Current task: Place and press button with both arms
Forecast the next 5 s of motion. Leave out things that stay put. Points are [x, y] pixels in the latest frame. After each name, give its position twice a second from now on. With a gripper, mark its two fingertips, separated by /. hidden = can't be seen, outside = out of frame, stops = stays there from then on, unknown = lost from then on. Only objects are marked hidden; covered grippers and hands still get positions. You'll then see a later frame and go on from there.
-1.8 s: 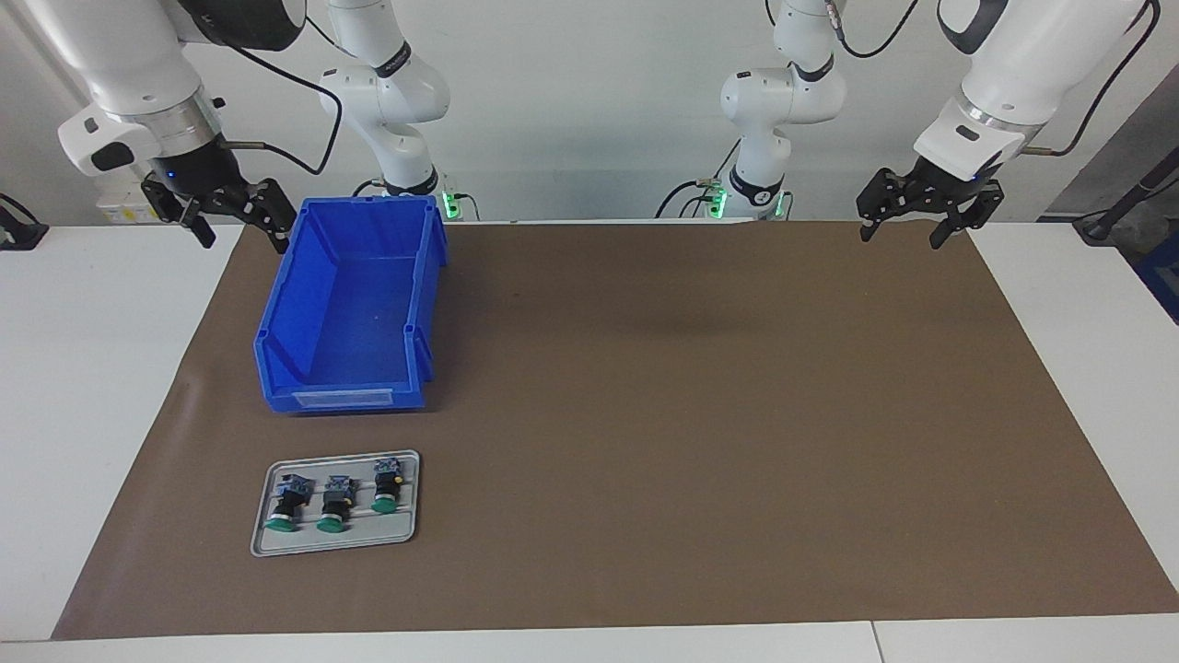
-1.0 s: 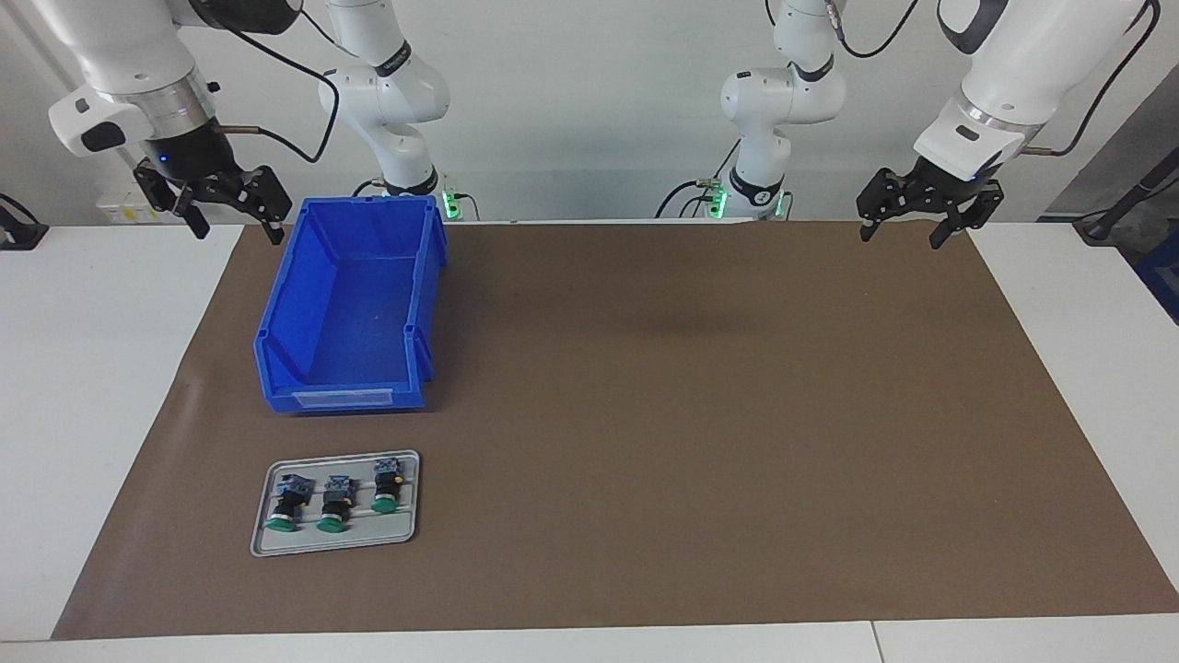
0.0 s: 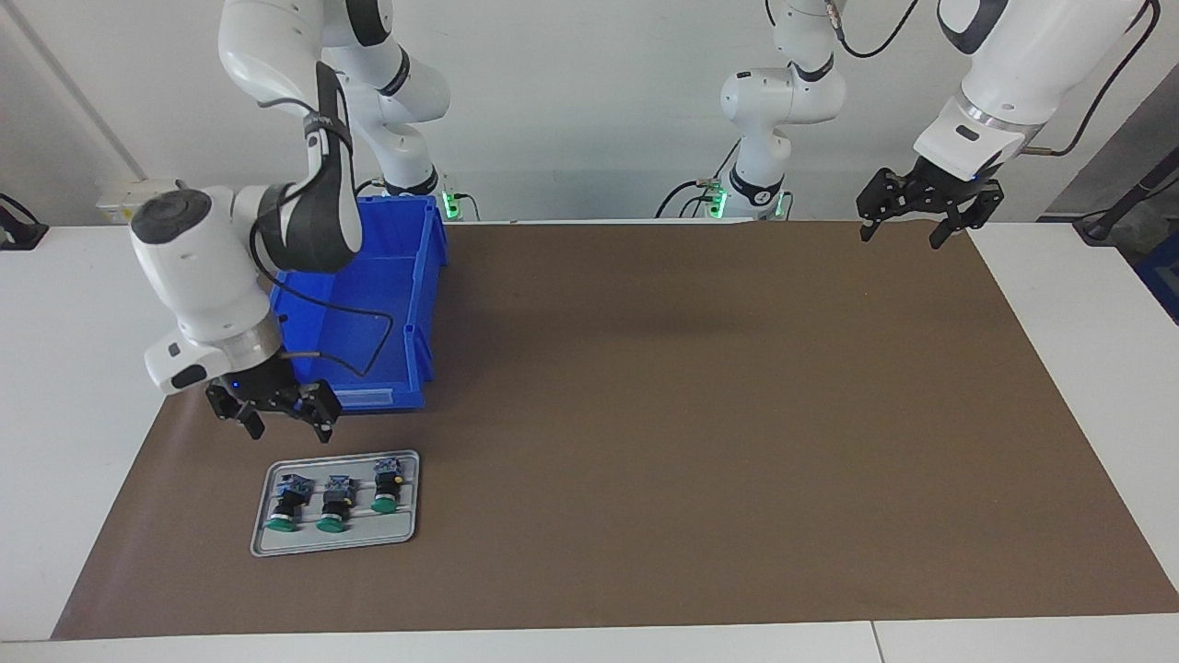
green push button: [337, 503] [337, 503] [337, 503] [353, 483] [370, 462] [434, 433] [535, 399] [617, 371] stops
robot's right gripper: [262, 437]/[325, 440] [301, 505]/[356, 511] [310, 504]/[357, 510] [322, 509]/[347, 511] [324, 474]/[349, 481] [454, 412]/[471, 429] [562, 371]/[569, 391] [617, 367]/[622, 384] [619, 371]/[624, 388] [615, 364]/[628, 398] [539, 361]/[570, 398]

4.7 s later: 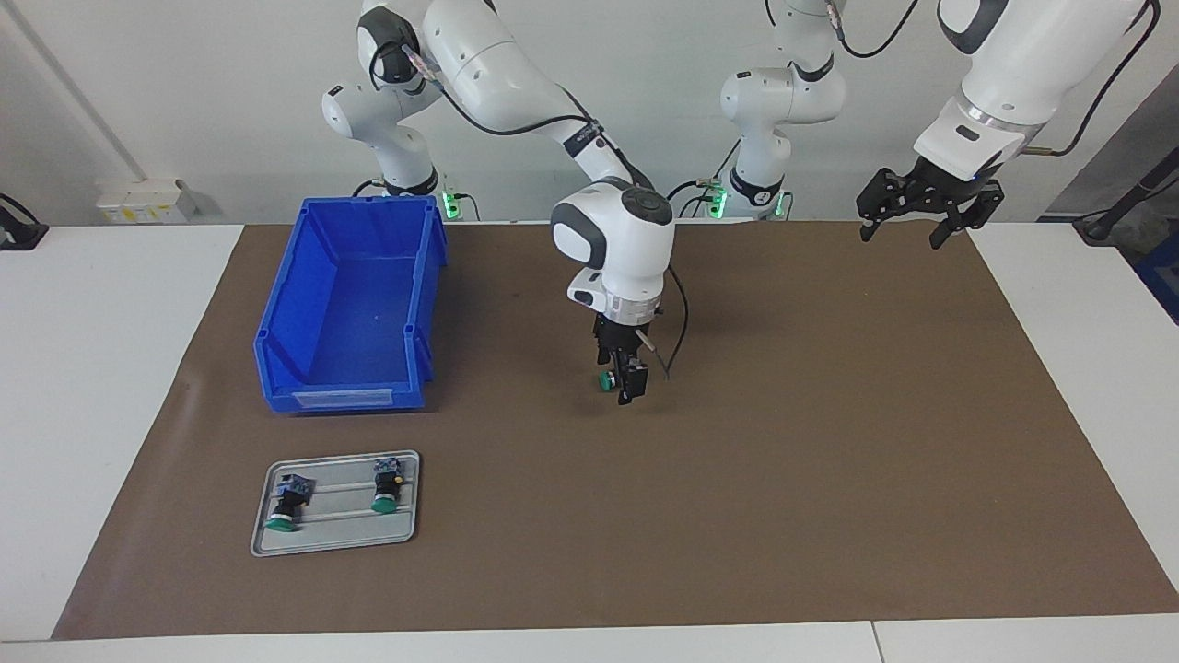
robot's left gripper: [870, 235]/[935, 240] [870, 235]/[935, 240] [870, 235]/[935, 240] [870, 235]/[935, 240] [870, 235]/[935, 240] [865, 235]/[931, 241] [787, 243]/[849, 266] [707, 262]/[748, 298] [641, 315]/[671, 352] [614, 350]/[640, 387] [602, 363]/[627, 399]
robot's right gripper: [602, 367]/[622, 404] [487, 356]/[526, 390] [337, 352]/[394, 372] [226, 291]/[293, 300] [206, 224]/[275, 230] [225, 235]/[293, 240] [240, 235]/[309, 240] stops

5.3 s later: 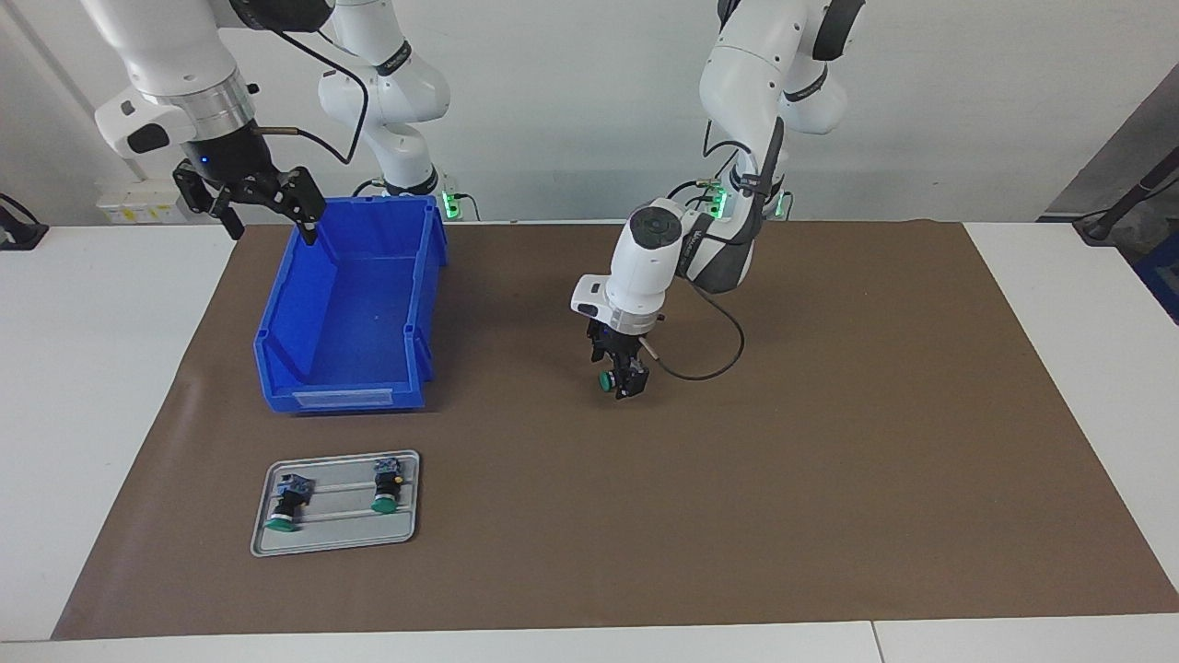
green push button: [623, 376] [621, 374] [644, 373] [677, 372] [712, 376] [743, 380] [739, 380] [704, 377] [678, 369] [670, 358] [673, 357]
robot's left gripper: [597, 363]/[620, 397] [602, 373]/[612, 388] [629, 379]/[641, 393] [673, 379]/[688, 390] [699, 385]/[715, 397] [720, 372]/[736, 388] [724, 379]/[740, 396] [684, 377]/[701, 393] [663, 366]/[678, 381] [656, 350]/[671, 366] [660, 349]/[676, 365]

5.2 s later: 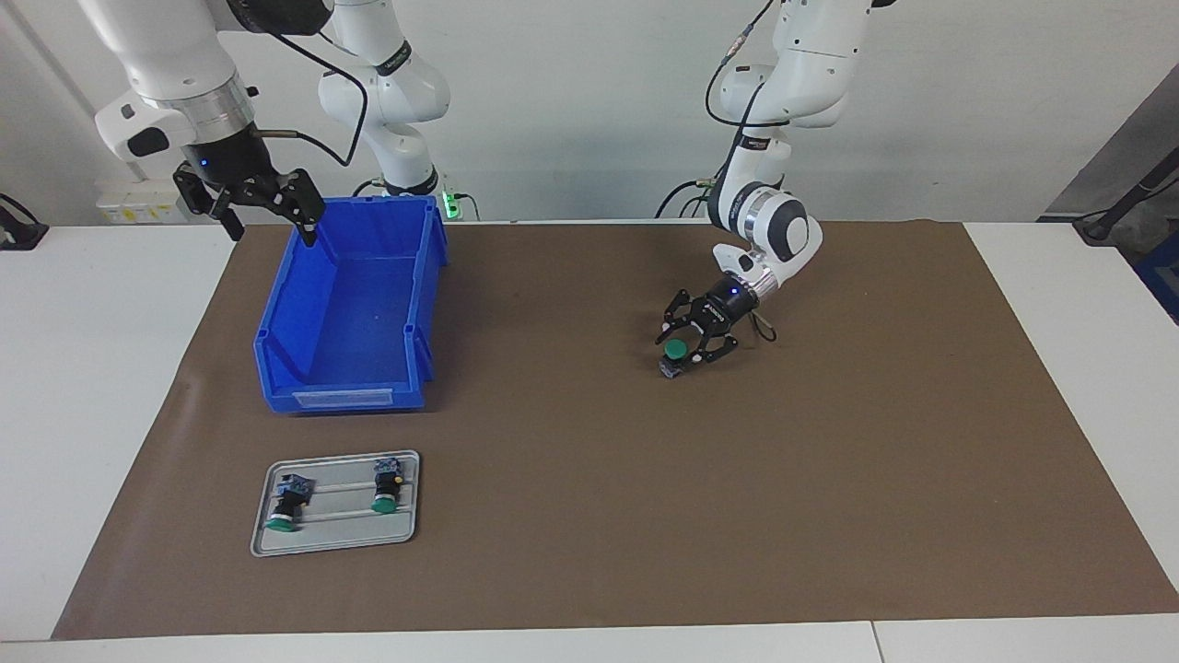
robot's left gripper: [661, 347]/[682, 368] [682, 343]/[719, 370] [689, 341]/[725, 368] [732, 356]/[772, 383] [776, 379]/[822, 408] [790, 385]/[834, 418] [744, 379]/[771, 397] [697, 363]/[697, 364] [679, 340]/[679, 340] stops

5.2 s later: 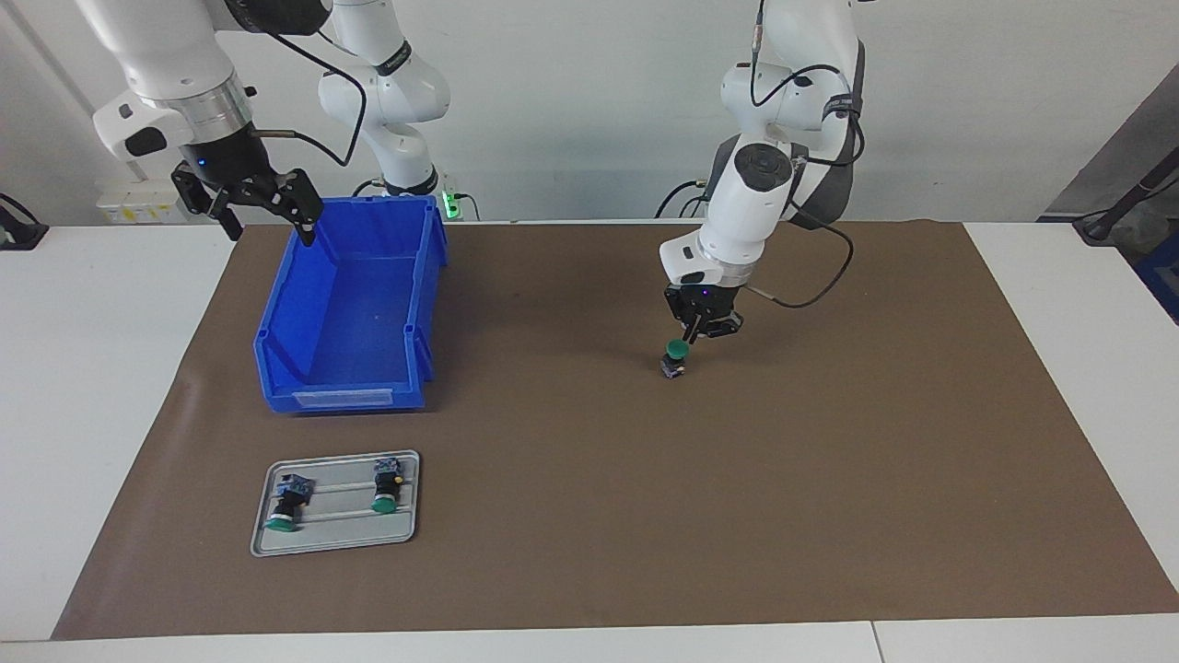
green push button: [674, 359] [674, 359] [674, 359] [674, 359] [674, 359] [674, 359] [674, 359] [674, 358] [608, 353] [500, 348] [353, 345]
robot's left gripper: [689, 339]/[692, 341] [758, 311]/[806, 326] [851, 271]/[913, 282] [881, 250]/[950, 261] [873, 246]/[941, 256] [873, 246]/[940, 256] [885, 246]/[951, 255] stops
robot's right gripper: [239, 235]/[307, 241] [243, 235]/[311, 242] [397, 265]/[463, 268] [607, 317]/[663, 316] [654, 352]/[704, 349] [653, 360]/[693, 358] [659, 365]/[690, 363] [666, 366]/[684, 365] [643, 369]/[662, 369] [477, 356]/[500, 358] [328, 351]/[351, 351]

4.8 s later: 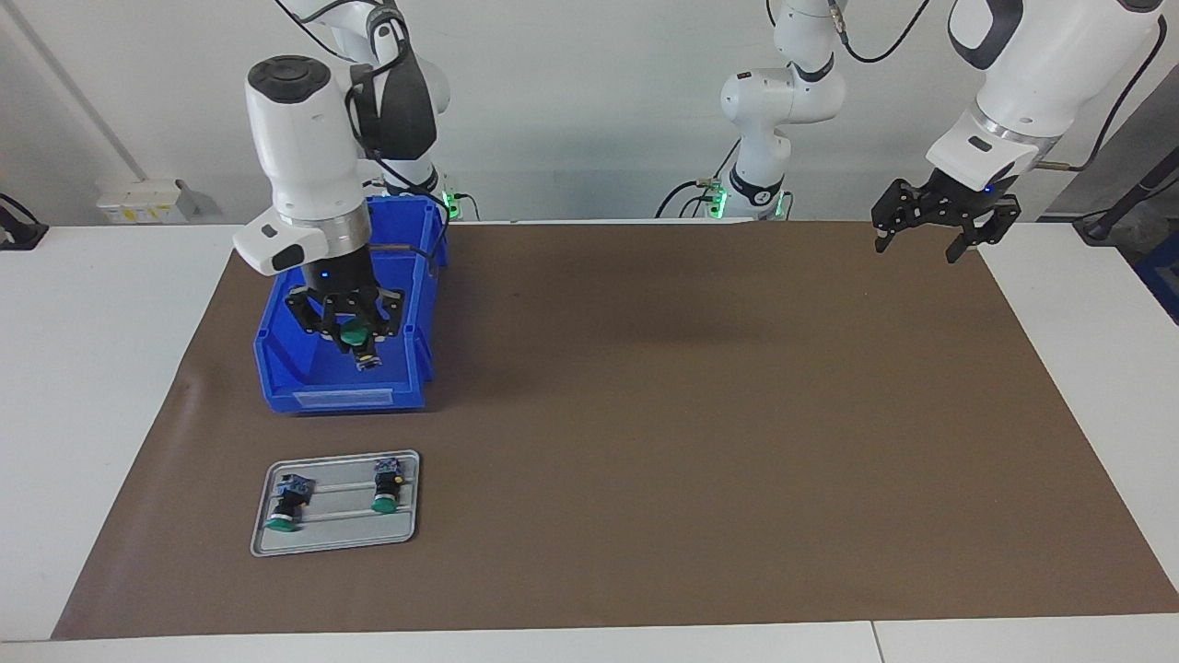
robot's right gripper: [346, 351]/[370, 352] [320, 351]/[340, 351] [342, 355]/[361, 355] [332, 353]/[370, 352] [295, 332]/[352, 331] [248, 274]/[313, 277] [200, 222]/[268, 229] [214, 230]/[282, 236] [218, 230]/[286, 235] [227, 231]/[296, 235] [227, 232]/[297, 234]

